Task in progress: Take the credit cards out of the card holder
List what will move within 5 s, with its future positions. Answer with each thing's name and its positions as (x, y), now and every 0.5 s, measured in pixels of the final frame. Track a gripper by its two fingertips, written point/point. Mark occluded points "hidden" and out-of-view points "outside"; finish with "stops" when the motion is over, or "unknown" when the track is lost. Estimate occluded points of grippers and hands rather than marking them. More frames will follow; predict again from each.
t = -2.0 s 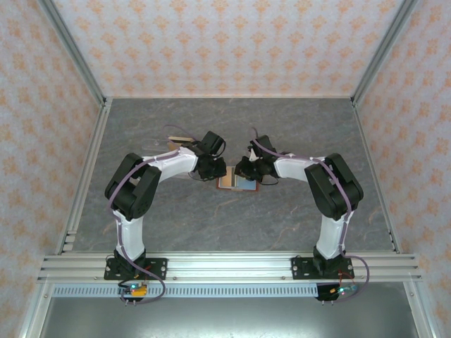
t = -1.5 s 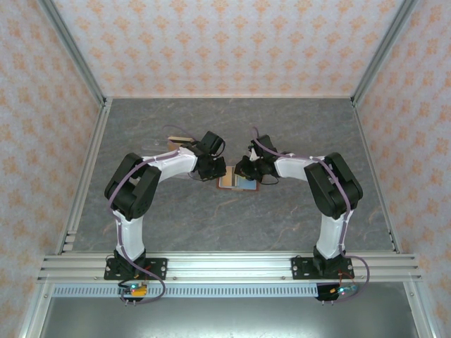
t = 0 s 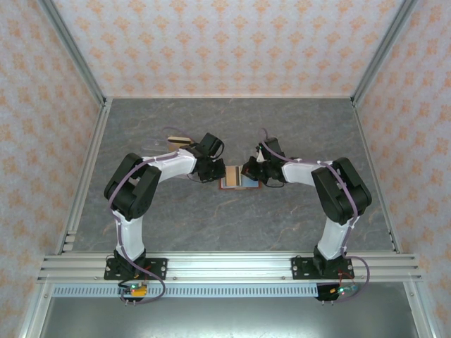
gold card with black stripe: (233, 176) (234, 176) (234, 176) (234, 175) (235, 174) (240, 170) (233, 159) (226, 147) (221, 140) (215, 134) (213, 138)
robot's left gripper: (221, 177)/(222, 176) (224, 173)/(225, 172) (227, 172)/(228, 172) (227, 173)/(228, 172) (225, 172)/(228, 171) (223, 173)/(228, 171) (213, 163)/(226, 155) (216, 149)/(221, 140) (218, 138)/(218, 138) (213, 132)/(213, 132) (182, 149)/(191, 136)
robot's right gripper: (242, 172)/(242, 172) (245, 172)/(245, 172) (240, 170)/(244, 172) (239, 172)/(242, 174) (241, 171)/(241, 171) (247, 167)/(247, 167) (243, 155)/(243, 155) (231, 139)/(231, 139) (228, 137)/(228, 137) (218, 137)/(219, 138) (217, 141)/(217, 141)

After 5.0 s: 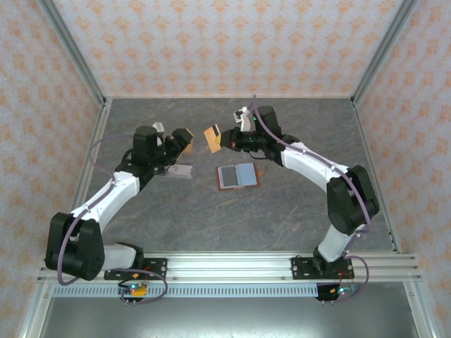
gold card with black stripe: (213, 138) (196, 137) (180, 137) (179, 137) (180, 141) stops
robot's left gripper: (183, 148)/(192, 136) (137, 171)/(156, 154) (132, 176)/(152, 160) (135, 178)/(154, 161) (136, 178)/(156, 162) (138, 178)/(157, 162) (140, 179)/(159, 163) (147, 179)/(167, 164) (164, 180)/(184, 168) (189, 178)/(207, 167) (217, 175)/(225, 171)
robot's right gripper: (217, 141)/(217, 141) (191, 139)/(191, 139) (180, 138)/(180, 138) (183, 139)/(183, 139) (185, 142)/(185, 142) (182, 139)/(184, 134) (209, 149)/(223, 142) (228, 172)/(243, 168) (233, 178)/(245, 175) (236, 177)/(244, 175) (238, 177)/(244, 176)

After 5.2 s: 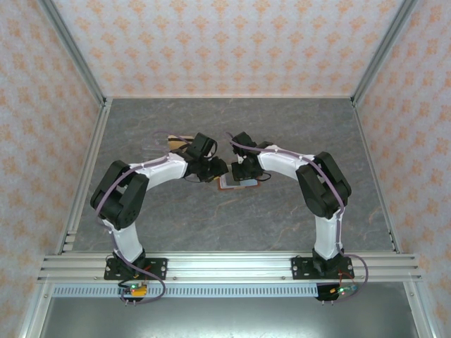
brown card holder: (237, 176) (237, 176) (234, 177) (229, 178) stops
robot's left gripper: (220, 175)/(226, 172) (223, 176)/(227, 174) (226, 176)/(229, 175) (223, 174)/(223, 174) (226, 175)/(235, 171) (222, 174)/(237, 167) (214, 174)/(226, 167) (218, 177)/(226, 173) (224, 176)/(229, 173) stops
robot's right gripper: (238, 177)/(244, 176) (238, 177)/(244, 176) (238, 177)/(244, 176) (238, 172)/(248, 171) (247, 165)/(258, 165) (248, 161)/(258, 161) (236, 169)/(242, 169) (237, 173)/(241, 173) stops

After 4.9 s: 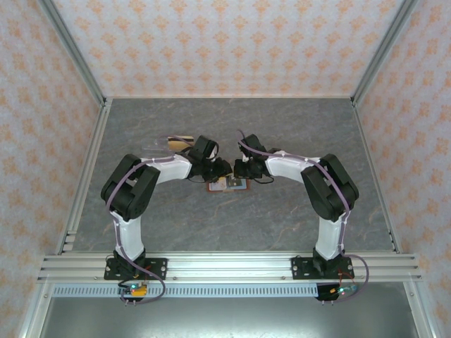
black card: (235, 177) (235, 176) (228, 170) (218, 161) (208, 152) (205, 147) (204, 143) (198, 145) (185, 158) (174, 160) (162, 162)
robot's left gripper: (226, 176)/(231, 173) (228, 175)/(230, 173) (228, 173)/(229, 173) (222, 171)/(222, 171) (204, 150)/(204, 150) (199, 143)/(199, 143) (198, 137)/(198, 137) (184, 152)/(192, 143) (132, 174)/(150, 156) (120, 185)/(138, 165) (117, 186)/(135, 166)
robot's right gripper: (237, 173)/(240, 174) (237, 173)/(240, 174) (237, 173)/(241, 173) (238, 172)/(241, 173) (228, 161)/(240, 163) (210, 142)/(218, 148) (210, 138)/(212, 142) (214, 146)/(214, 146) (192, 158)/(192, 158) (164, 155)/(164, 155) (160, 161)/(160, 161)

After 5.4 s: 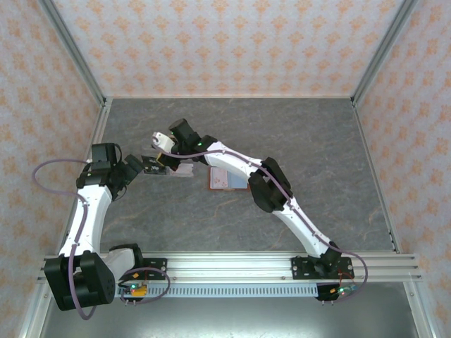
robot's left gripper: (118, 187)/(136, 167) (120, 187)/(138, 167) (122, 186)/(140, 167) (130, 186)/(147, 168) (159, 180)/(179, 168) (185, 177)/(207, 169) (193, 178)/(211, 171) (204, 178)/(211, 175) (209, 178)/(213, 177) stops
robot's right gripper: (158, 160)/(158, 160) (159, 164)/(160, 160) (163, 164)/(167, 158) (207, 155)/(221, 148) (225, 167)/(235, 168) (227, 174)/(232, 176) stops

